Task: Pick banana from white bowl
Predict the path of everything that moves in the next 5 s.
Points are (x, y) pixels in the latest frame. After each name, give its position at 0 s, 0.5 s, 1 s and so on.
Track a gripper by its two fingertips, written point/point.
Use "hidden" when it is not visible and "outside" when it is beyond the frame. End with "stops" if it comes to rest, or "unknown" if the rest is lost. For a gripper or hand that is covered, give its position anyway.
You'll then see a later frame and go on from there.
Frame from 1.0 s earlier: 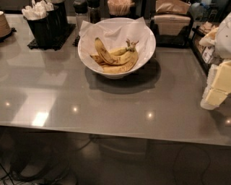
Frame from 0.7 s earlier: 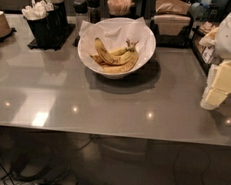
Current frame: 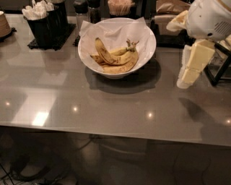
robot gripper with cream fingers: (182, 87)/(167, 28) (164, 77)/(147, 24) (160, 75)/(145, 23) (151, 71)/(137, 25) (142, 66)/(129, 26) (136, 66)/(120, 29) (129, 66)/(112, 33) (124, 65)/(109, 37) (122, 63)/(117, 43) (120, 66)/(114, 45) (119, 68)/(113, 48)

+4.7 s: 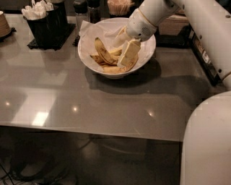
spotted yellow banana: (113, 55) (113, 55) (114, 54) (116, 54) (117, 55) (117, 55) (116, 56) (116, 56) (117, 56) (117, 56) (119, 55)
robot gripper with cream fingers: (121, 66)/(114, 46) (118, 68)/(112, 49) (119, 69)/(113, 51) (120, 69)/(115, 53) (121, 67)/(117, 55) (121, 68)/(117, 56) (122, 69)/(117, 56) (122, 70)/(118, 56) (122, 68)/(118, 57) (122, 66)/(118, 57) (123, 65)/(120, 56)

